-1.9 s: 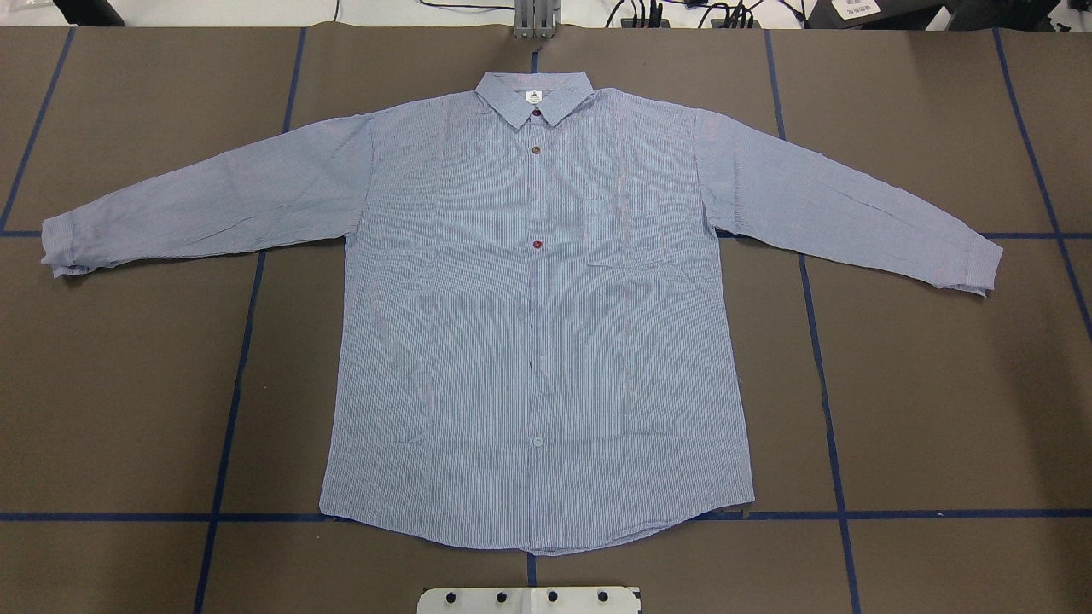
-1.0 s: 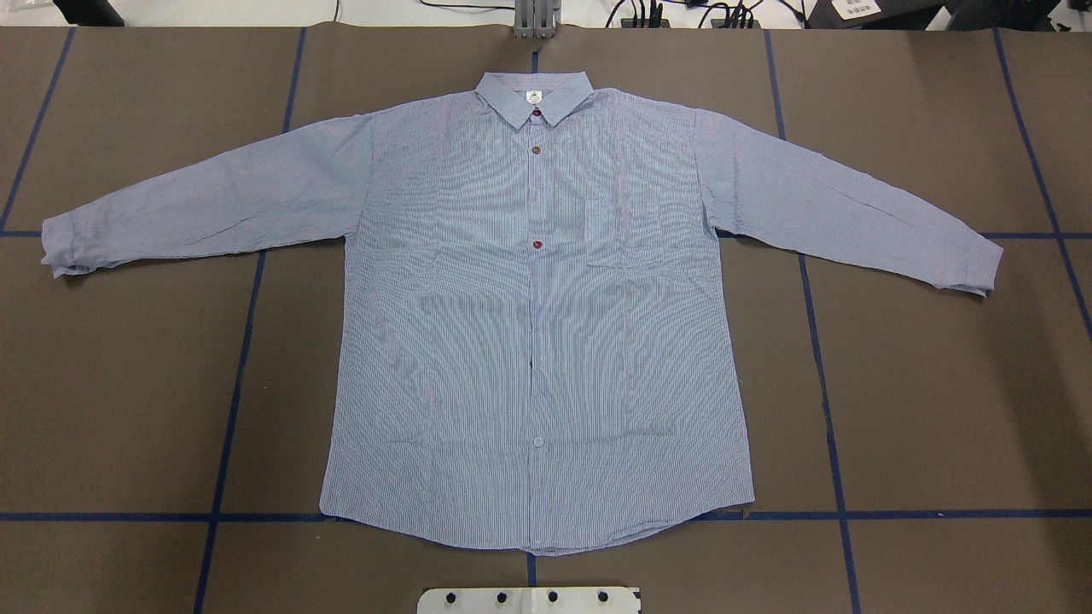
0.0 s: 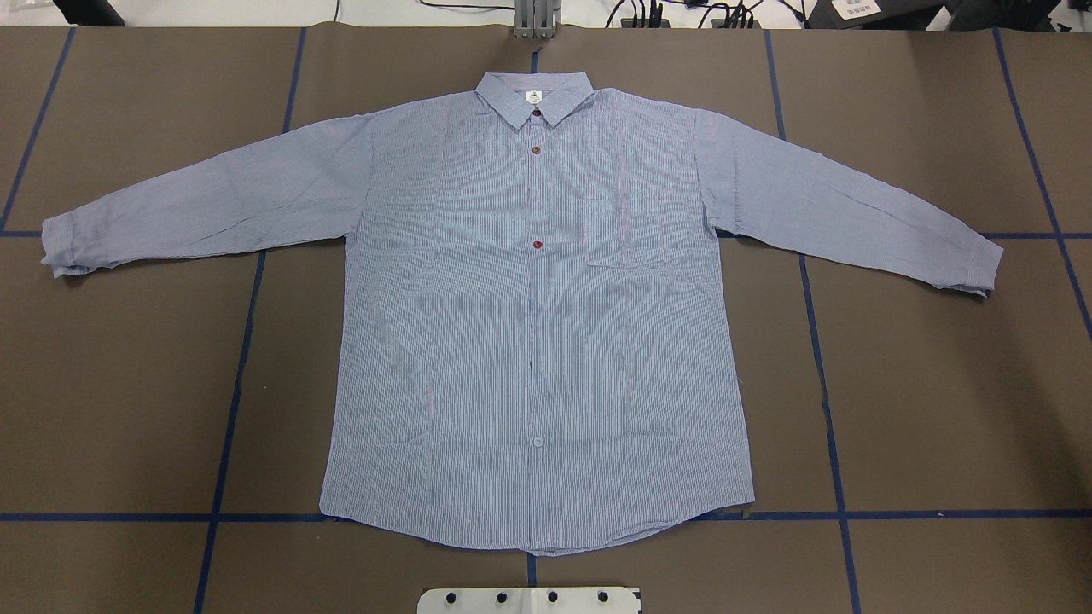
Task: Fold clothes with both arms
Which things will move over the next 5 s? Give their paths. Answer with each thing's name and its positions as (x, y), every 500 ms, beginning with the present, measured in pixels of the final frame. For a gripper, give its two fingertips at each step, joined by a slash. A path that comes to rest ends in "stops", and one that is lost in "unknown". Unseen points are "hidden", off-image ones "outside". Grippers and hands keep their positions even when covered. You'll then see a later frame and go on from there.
blue striped shirt: (531, 300) (531, 300) (531, 300) (531, 300) (531, 300) (531, 300) (531, 300) (529, 300) (522, 300) (511, 302) (501, 305)
robot's right gripper: outside (1038, 274)/(1087, 239) (980, 285)/(1024, 247) (969, 288)/(1006, 252) (962, 297)/(997, 262) (962, 300)/(994, 268) (966, 292)/(979, 279) (963, 269)/(964, 267) (892, 190)/(894, 188) (738, 158)/(740, 157) (601, 150)/(604, 149)

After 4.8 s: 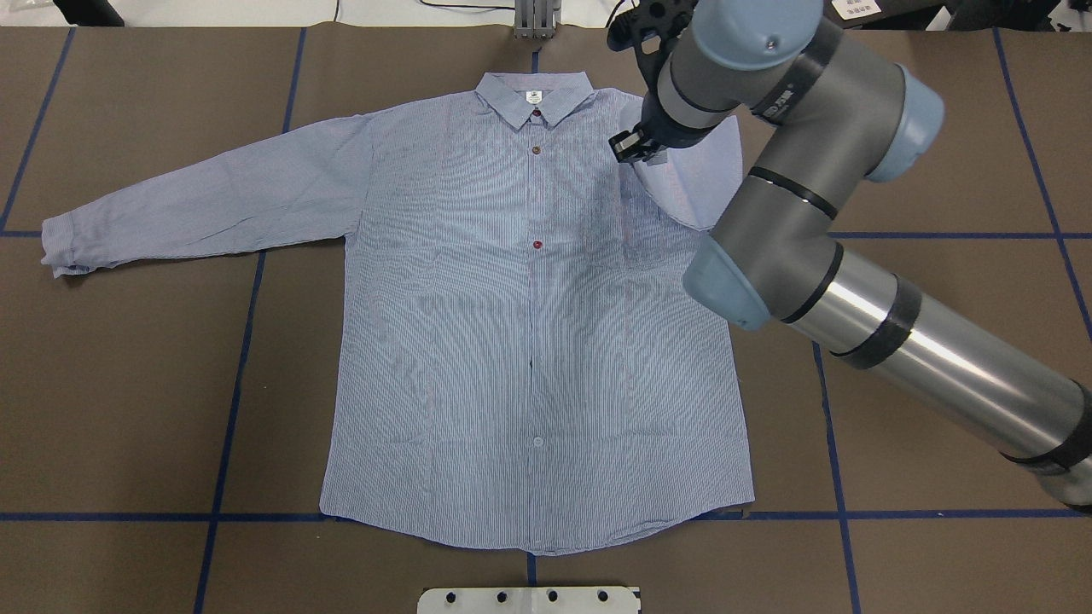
robot's right gripper: (643, 154)/(646, 153) (533, 155)/(536, 154) (430, 177)/(465, 169) (423, 166)/(488, 163) (492, 159)/(550, 161) (523, 186)/(572, 186) (522, 193)/(562, 193) (512, 197)/(544, 196) (513, 201)/(544, 199) (523, 199)/(527, 198) (497, 184)/(498, 184)

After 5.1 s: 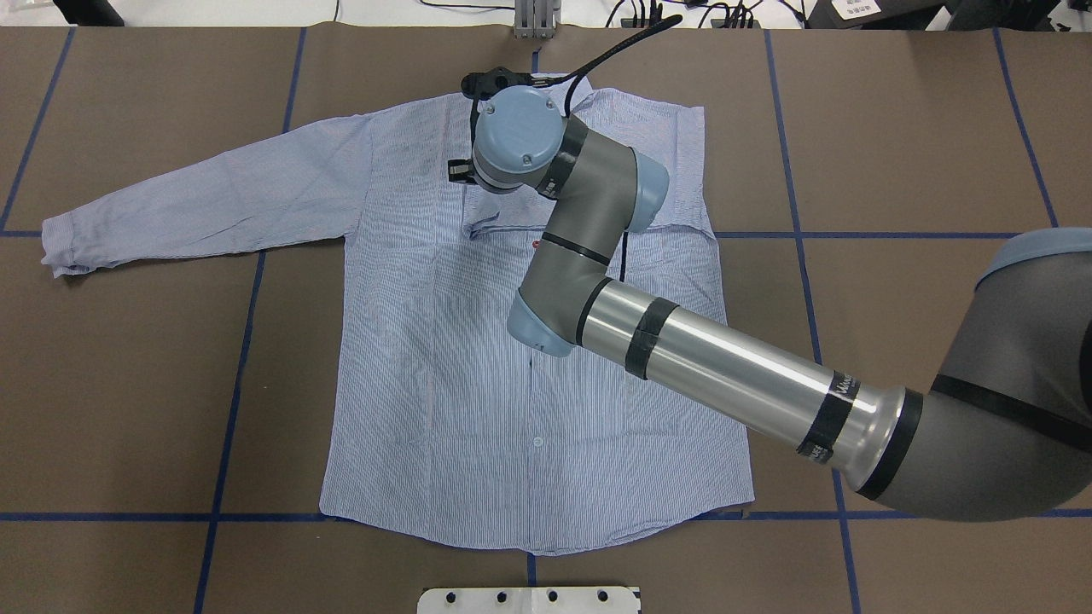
robot's left gripper: outside outside outside outside outside outside outside outside outside/(47, 233) (20, 251)/(69, 248) (35, 258)/(75, 256)
robot's right gripper: (491, 181)/(492, 181) (451, 170)/(452, 170) (387, 160)/(410, 163) (374, 131)/(439, 139) (472, 68)/(542, 70) (658, 61)/(729, 53) (867, 85)/(935, 71) (1010, 127)/(1075, 114) (1028, 137)/outside stops

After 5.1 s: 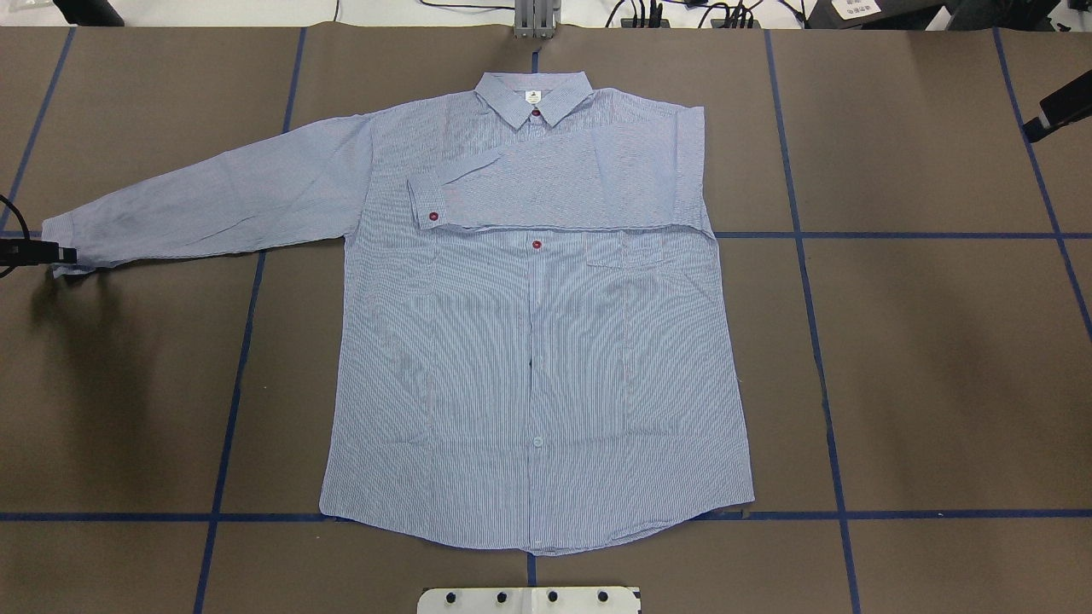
blue striped shirt: (497, 307) (497, 307) (497, 307) (499, 307) (506, 308) (513, 309) (525, 314) (533, 318) stops
robot's left gripper: (37, 258)/(75, 257) (48, 260)/(70, 259) (65, 259)/(65, 259) (100, 238)/(101, 238) (162, 176)/(162, 176) (290, 141)/(290, 141) (403, 125)/(403, 125) (497, 103)/(498, 102) (557, 155)/(558, 155) (607, 183)/(627, 174) (610, 197)/(674, 169)

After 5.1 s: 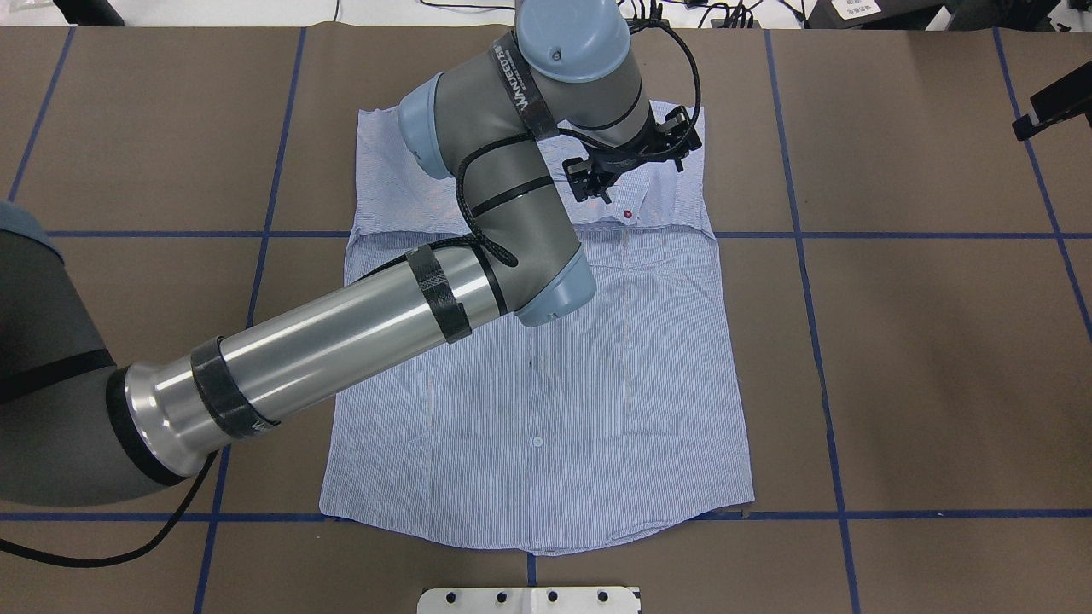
robot's left gripper: (609, 198)/(673, 171) (559, 221)/(628, 200) (429, 311)/(500, 300) (335, 391)/(405, 388) (295, 464)/(362, 461) (300, 489)/(361, 483) (313, 490)/(354, 487) (321, 491)/(360, 488) stops
robot's right gripper: (1016, 134)/(1083, 124) (891, 185)/(964, 183) (766, 291)/(840, 294) (717, 400)/(791, 404) (747, 440)/(816, 443) stops

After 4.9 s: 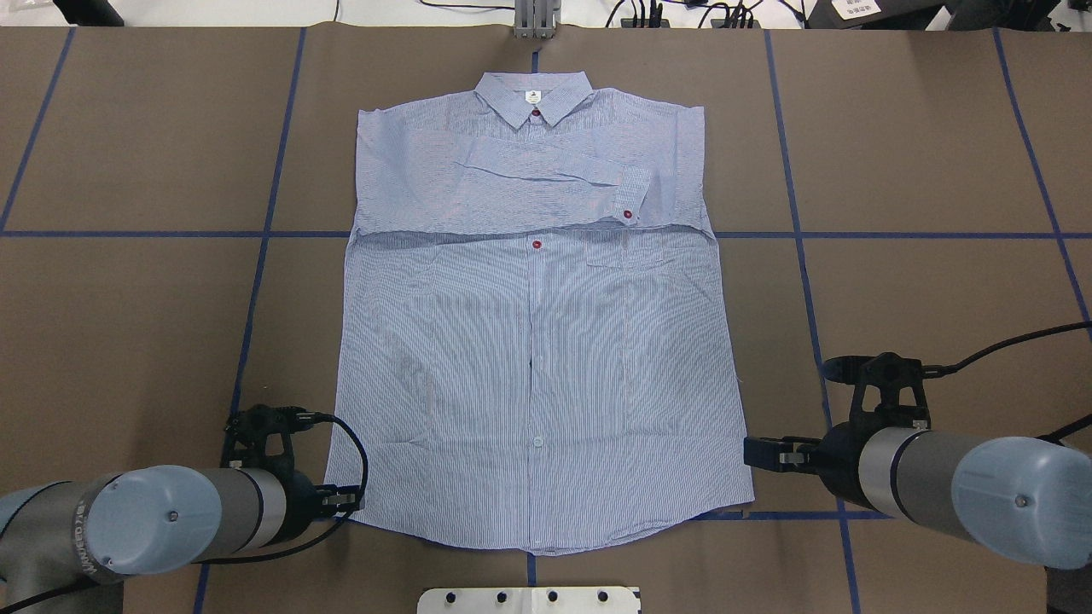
robot's left gripper: (321, 499)/(357, 496) (320, 499)/(356, 496) (324, 498)/(352, 497) (331, 500)/(348, 499) (339, 499)/(341, 499) (345, 499)/(347, 499) (350, 500)/(351, 500) stops
robot's right gripper: (749, 445)/(818, 447) (749, 446)/(818, 448) (749, 446)/(818, 448) (748, 446)/(818, 448) (748, 448)/(818, 450) (746, 456)/(814, 459) (729, 469)/(792, 475) (722, 490)/(774, 495) (729, 493)/(762, 496) (734, 493)/(756, 495) (744, 488)/(744, 488)

